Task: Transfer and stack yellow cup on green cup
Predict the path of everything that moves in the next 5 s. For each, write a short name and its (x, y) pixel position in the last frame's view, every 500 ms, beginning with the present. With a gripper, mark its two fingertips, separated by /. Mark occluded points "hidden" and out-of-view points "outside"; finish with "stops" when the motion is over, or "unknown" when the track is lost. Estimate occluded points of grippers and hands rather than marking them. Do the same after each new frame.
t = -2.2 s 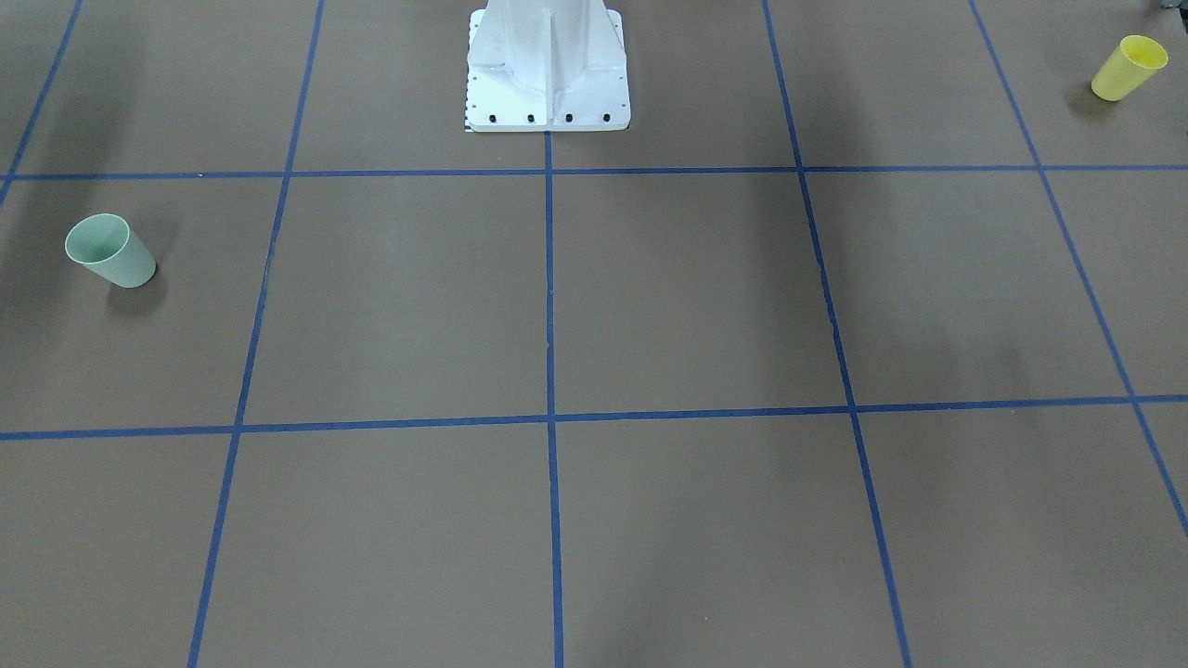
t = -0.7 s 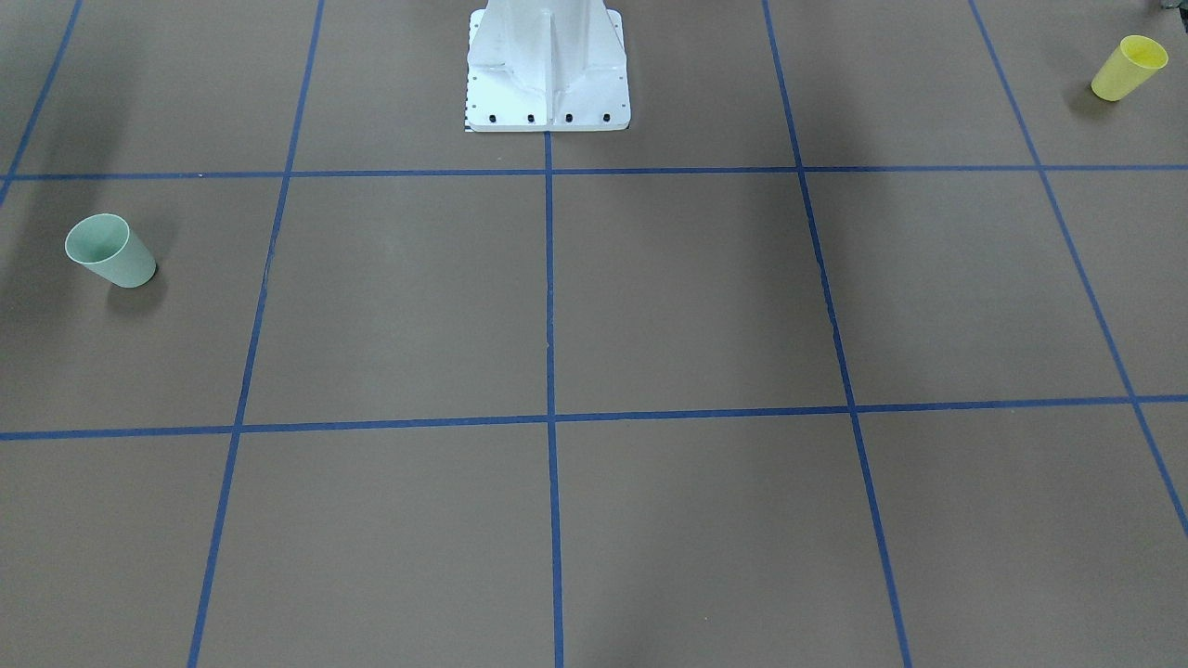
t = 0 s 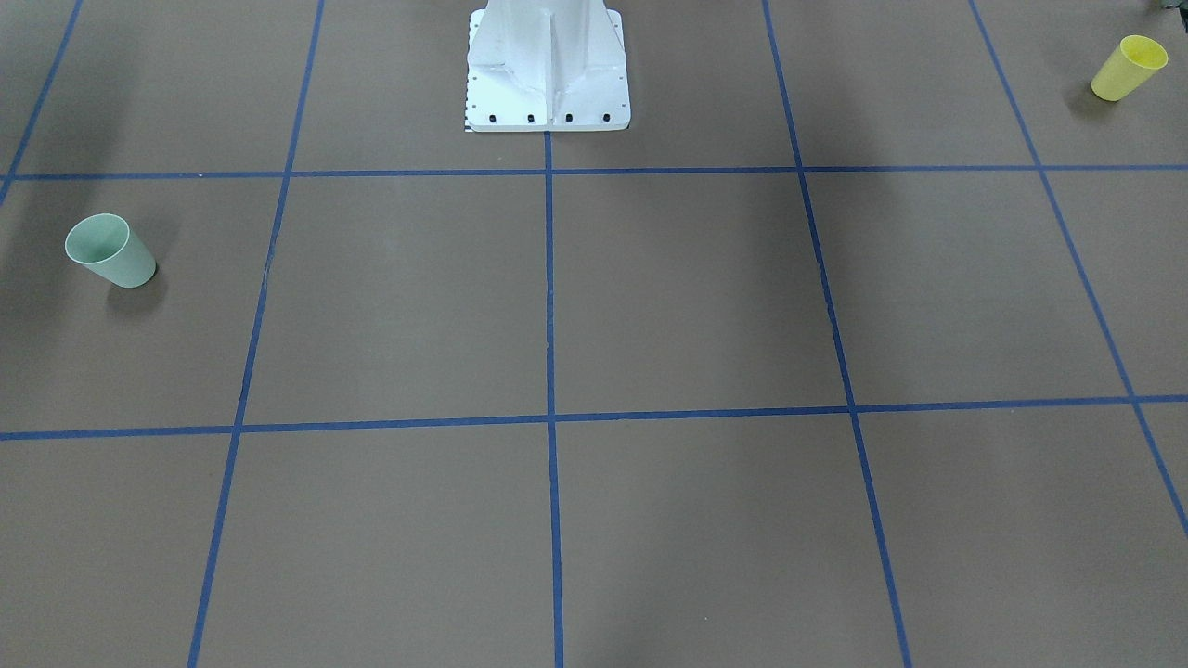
robot's left gripper: outside outside outside outside outside outside outside (1185, 20)/outside (1136, 39)/(1168, 84) (1127, 49)/(1162, 90) (1113, 48)/(1155, 80)

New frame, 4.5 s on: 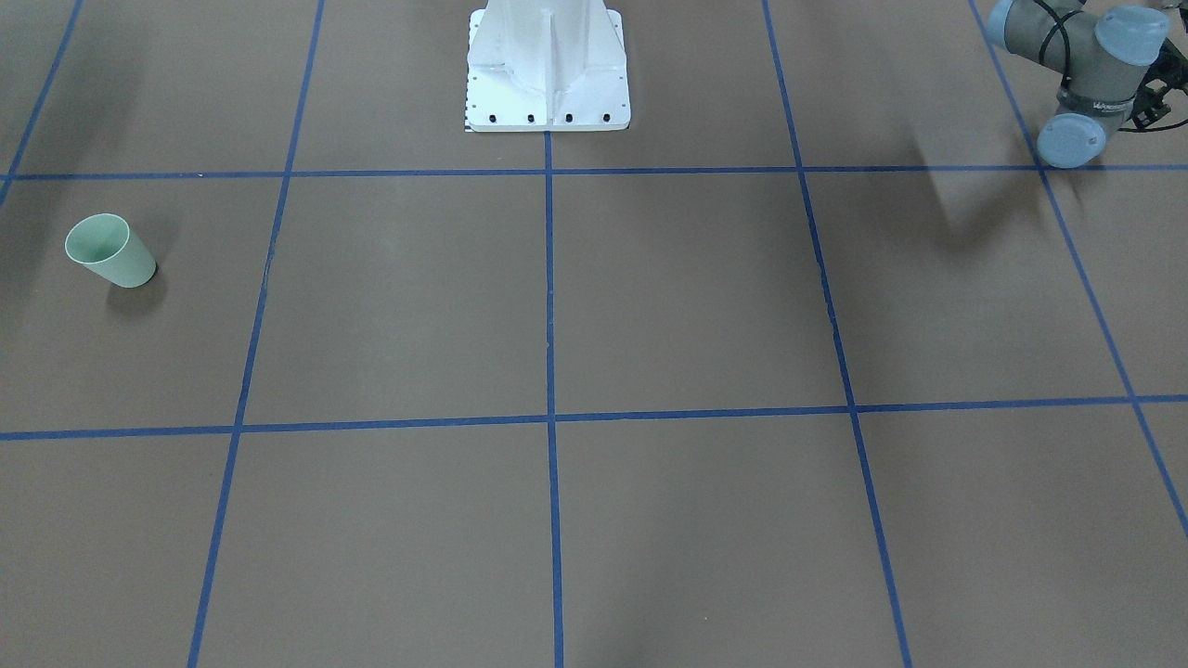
robot's left gripper: (1126, 50)/(1161, 90) (1112, 48)/(1155, 79) (1102, 47)/(1147, 75) (1112, 49)/(1158, 76) (1125, 48)/(1170, 75) (1131, 51)/(1166, 72) (1147, 41)/(1177, 64) outside outside outside outside

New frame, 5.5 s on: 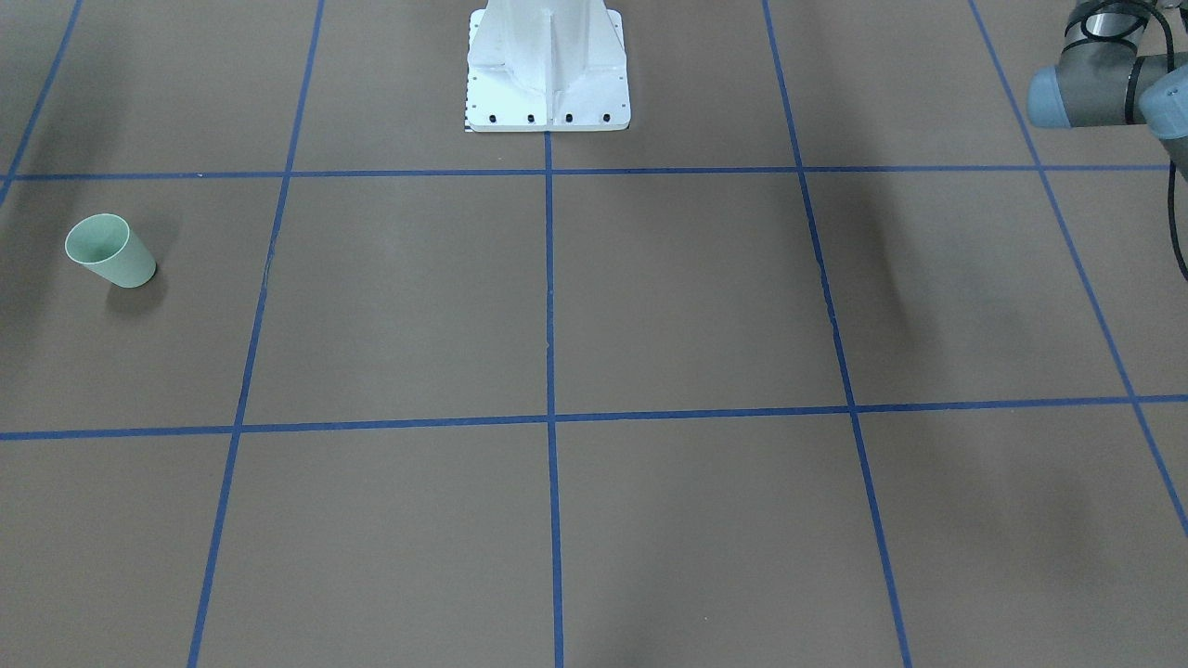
yellow cup: hidden (1134, 384) (978, 335) (805, 280) (695, 243) (672, 229) (649, 216) (640, 210) (635, 207) (632, 204) (627, 200)
robot's left gripper: outside outside/(1132, 412) (962, 405)/(891, 383) (768, 328)/(717, 286) (688, 281)/(650, 238) (659, 263)/(627, 220) (650, 258)/(619, 215) (639, 249)/(609, 205) (629, 243)/(601, 199) stops
robot's right gripper: outside outside outside (23, 298)/outside (301, 280)/(226, 323) (507, 222)/(429, 259) (595, 194)/(513, 225) (637, 204)/(558, 235) (631, 211)/(556, 246) (624, 197)/(551, 234) (612, 203)/(549, 234)

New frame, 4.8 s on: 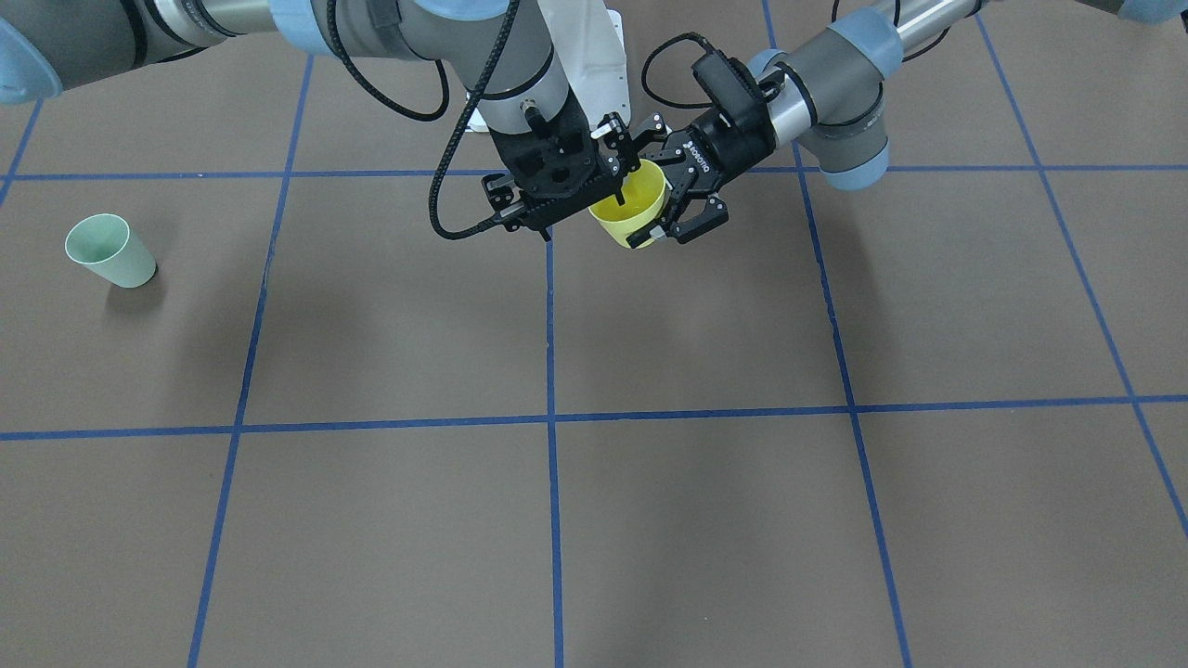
yellow cup: (629, 202) (624, 197) (625, 194) (627, 192) (626, 190) (625, 189) (620, 191) (566, 223) (481, 261) (363, 289) (244, 316)
robot's left gripper: (627, 242)/(599, 199) (619, 237)/(590, 192) (617, 233)/(590, 188) (621, 230)/(593, 185) (621, 229)/(593, 184) (619, 227)/(592, 182) (630, 230)/(594, 170) (632, 232)/(596, 172) (638, 244)/(600, 185) (730, 322)/(678, 272) (968, 411)/(890, 381)
robot's right gripper: (616, 200)/(547, 235) (613, 201)/(561, 228) (614, 196)/(569, 220) (611, 195)/(574, 216) (607, 200)/(582, 213) (601, 204)/(594, 207) (595, 209)/(591, 211) (563, 231)/(559, 233) (447, 292)/(444, 293) (294, 337)/(291, 337) (217, 334)/(213, 334)

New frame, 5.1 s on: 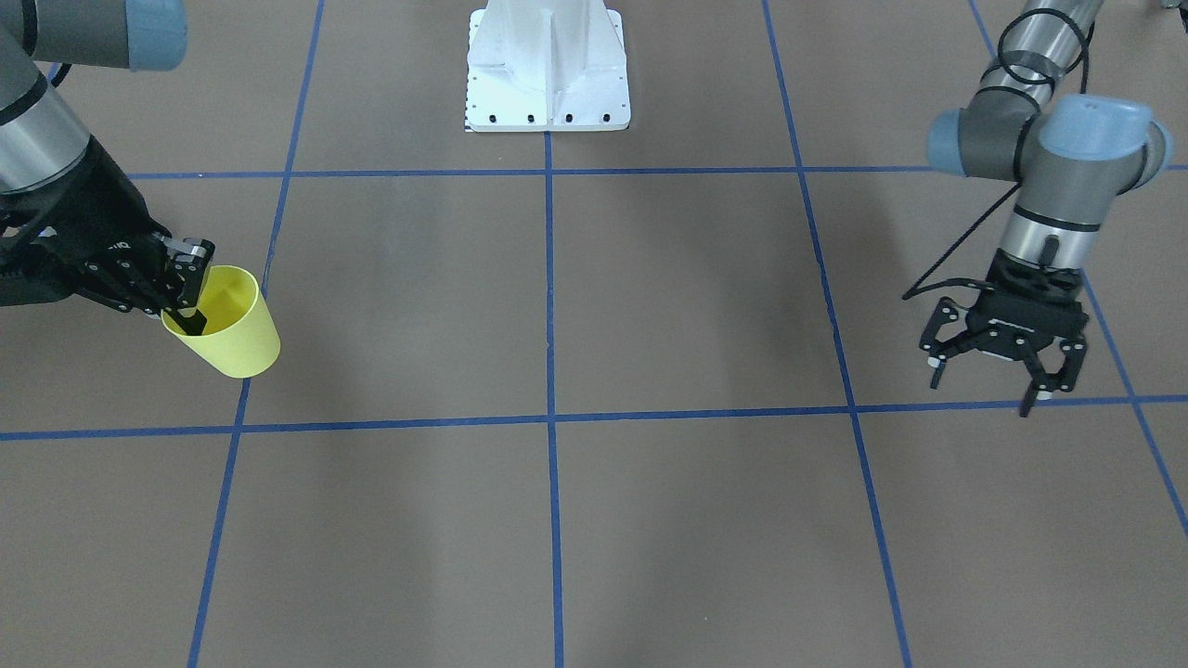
yellow cup: (225, 321) (175, 294) (125, 267) (90, 238) (58, 209) (29, 183) (45, 208) (59, 215) (73, 214) stops
robot's left gripper: (1010, 414)/(929, 387) outside/(1112, 355) outside outside outside outside outside stops
robot's right gripper: (204, 331)/(200, 332) (135, 303)/(131, 304) (98, 278)/(94, 279) (51, 256)/(47, 257) (15, 207)/(12, 207) (1, 194)/outside (22, 223)/(19, 224) (49, 226)/(47, 226) (68, 226)/(65, 226) stops

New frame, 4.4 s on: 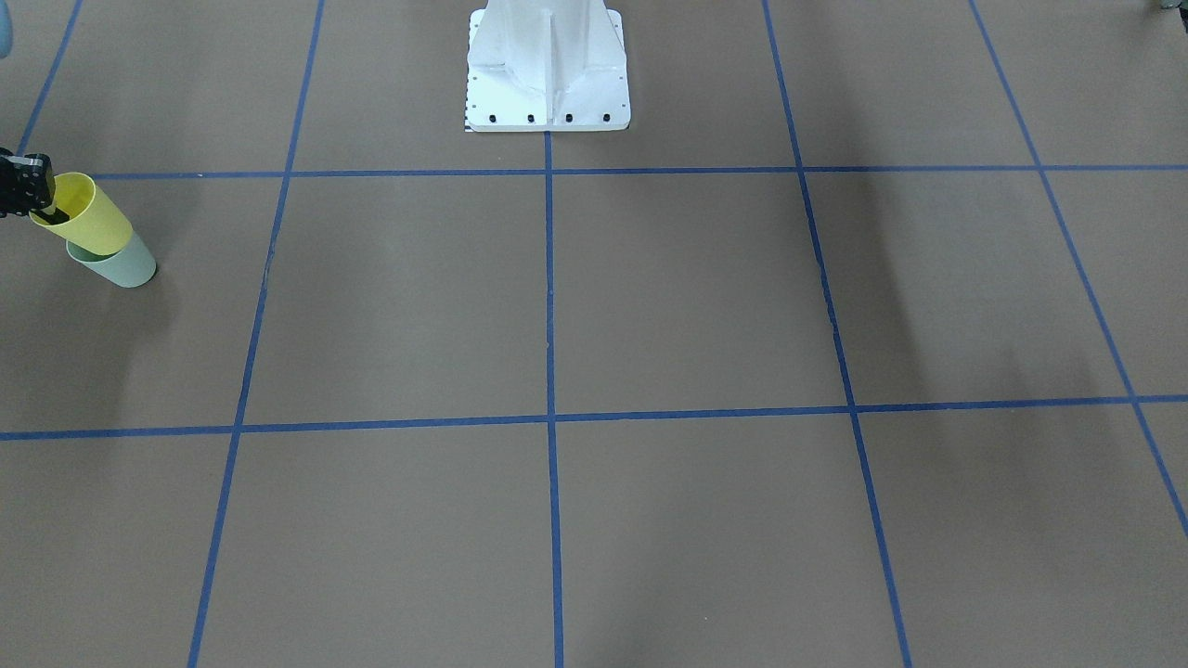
yellow cup: (84, 213) (78, 215) (73, 217) (86, 230) (100, 243) stops
robot's right gripper: (65, 226)/(63, 227) (62, 225)/(60, 226) (55, 228)/(52, 229) (62, 230)/(47, 234) (81, 227)/(25, 242) (27, 243)/outside outside outside stops

